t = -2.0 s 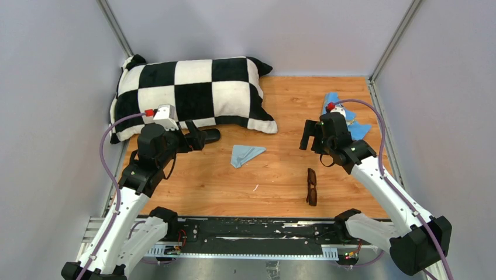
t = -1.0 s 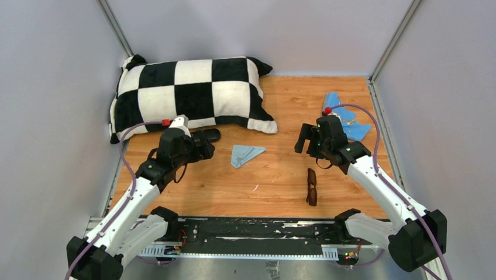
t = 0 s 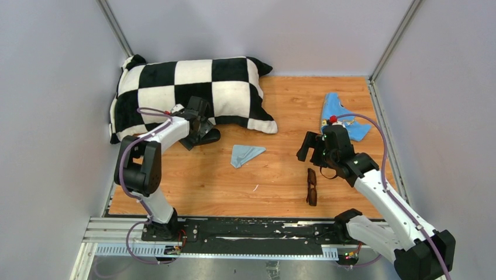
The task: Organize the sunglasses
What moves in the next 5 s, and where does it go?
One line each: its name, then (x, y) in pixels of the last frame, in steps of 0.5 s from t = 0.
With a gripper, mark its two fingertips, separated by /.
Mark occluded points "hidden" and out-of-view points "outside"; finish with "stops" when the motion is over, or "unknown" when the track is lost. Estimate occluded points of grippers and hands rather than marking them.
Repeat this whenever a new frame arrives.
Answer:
black glasses case: (203, 138) (206, 139) (212, 141) stops
robot's left gripper: (192, 145)/(206, 130) (196, 159)/(212, 145) (197, 137)/(217, 130) (200, 140)/(220, 133) (200, 140)/(220, 133) (200, 149)/(220, 143) (199, 145)/(219, 138) (205, 143)/(221, 137) (206, 145)/(220, 140) (209, 171)/(228, 166) (202, 140)/(222, 134)
robot's right gripper: (298, 153)/(319, 159) (297, 156)/(318, 161) (297, 158)/(318, 163) (298, 159)/(318, 164) (298, 160)/(318, 165) (297, 160)/(318, 166) (298, 159)/(319, 165) (298, 162)/(319, 167) (297, 162)/(318, 167) (291, 163)/(311, 167) (290, 162)/(310, 165)

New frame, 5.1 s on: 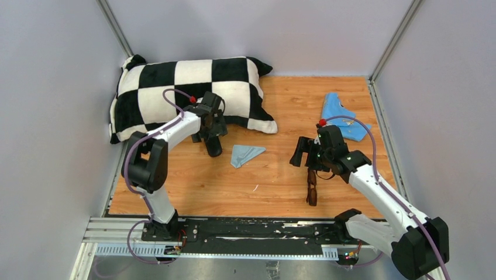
black glasses case: (212, 140) (212, 140) (213, 142) (221, 152) (248, 176) (262, 185) (260, 185) (260, 179) (260, 179) (268, 185) (268, 186)
robot's left gripper: (201, 140)/(221, 134) (203, 143)/(220, 138) (205, 144)/(218, 141) (217, 151)/(231, 151) (246, 172)/(259, 180) (253, 179)/(266, 189) (244, 180)/(262, 194) (228, 169)/(248, 180) (235, 167)/(255, 175) (241, 171)/(260, 178) (255, 177)/(277, 179)
robot's right gripper: (291, 161)/(311, 165) (292, 162)/(311, 166) (292, 163)/(311, 167) (292, 163)/(312, 166) (310, 157)/(332, 163) (315, 161)/(336, 167) (314, 161)/(335, 167) (309, 162)/(329, 168) (295, 167)/(314, 171) (295, 166)/(314, 170) (298, 163)/(317, 167)

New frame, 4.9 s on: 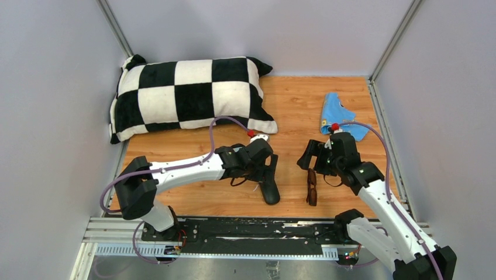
black glasses case: (268, 186) (267, 186) (267, 186) (260, 183) (260, 183) (260, 183) (260, 183) (260, 182) (266, 165) (277, 156) (276, 147)
robot's left gripper: (251, 175)/(273, 179) (256, 183)/(279, 183) (259, 185)/(275, 186) (250, 180)/(267, 184) (248, 175)/(269, 182) (248, 171)/(269, 179) (251, 176)/(269, 183) (253, 179)/(267, 184) (262, 161)/(275, 164) (274, 154)/(284, 156) (276, 147)/(283, 147)
robot's right gripper: (298, 162)/(317, 166) (298, 163)/(317, 167) (298, 164)/(317, 168) (298, 164)/(317, 168) (298, 164)/(317, 168) (297, 164)/(316, 168) (297, 165)/(316, 169) (298, 164)/(317, 168) (301, 158)/(320, 163) (294, 138)/(298, 135) (293, 137)/(292, 137)

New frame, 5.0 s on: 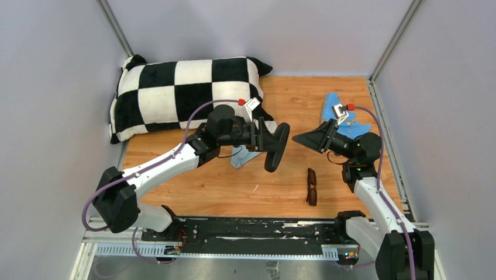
black glasses case: (277, 147) (270, 151) (269, 150) (267, 150) (263, 151) (259, 146) (256, 142) (252, 139) (253, 140) (253, 140) (253, 144)
robot's left gripper: (276, 148)/(284, 147) (270, 153)/(275, 150) (272, 151)/(272, 146) (271, 152)/(270, 146) (266, 153)/(265, 147) (262, 148)/(261, 142) (259, 143)/(257, 137) (255, 140)/(253, 133) stops
robot's right gripper: (294, 137)/(293, 137) (285, 134)/(284, 140) (275, 138)/(274, 144) (269, 137)/(269, 141) (268, 139)/(267, 144) (265, 135)/(264, 138) (264, 136)/(262, 137) (262, 136)/(260, 136) (262, 145)/(261, 145) (262, 145)/(262, 145) (286, 142)/(284, 144)

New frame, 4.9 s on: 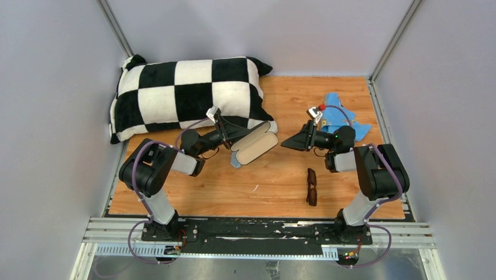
black glasses case: (254, 143) (246, 148) (220, 152) (215, 156) stops
small pale blue cleaning cloth: (246, 155) hidden (246, 155) (246, 155) (246, 155) (246, 155) (246, 155) (246, 155) (246, 152) (260, 159) (274, 168)
robot's left gripper: (253, 137)/(250, 130) (241, 141)/(244, 135) (217, 147)/(220, 140) (211, 152)/(215, 144) (189, 133)/(203, 124) (223, 163)/(239, 164) (234, 155)/(245, 156) (237, 156)/(243, 157) (240, 158)/(240, 158) (267, 142)/(267, 142) (260, 153)/(270, 158)
robot's right gripper: (283, 142)/(281, 144) (294, 137)/(297, 139) (301, 148)/(313, 151) (302, 153)/(315, 156) (300, 157)/(315, 160) (305, 157)/(321, 162) (307, 161)/(323, 167) stops

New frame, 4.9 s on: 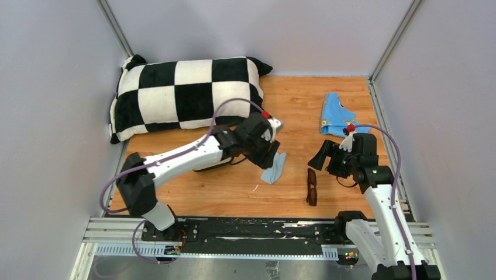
robot's left gripper: (262, 158)/(272, 165) (254, 177)/(260, 178) (262, 175)/(265, 175) (260, 174)/(266, 174) (268, 177)/(268, 177) (266, 182)/(266, 182) (267, 184)/(267, 184) (269, 184)/(269, 184) (263, 179)/(263, 179) (265, 151)/(265, 151) (252, 187)/(256, 187)
robot's right gripper: (309, 163)/(326, 168) (291, 170)/(307, 171) (294, 167)/(310, 168) (294, 168)/(311, 169) (288, 169)/(304, 169) (273, 171)/(276, 172) (265, 171)/(270, 172) (270, 170)/(274, 170) (276, 166)/(276, 166) (281, 149)/(281, 149) (291, 180)/(299, 180)

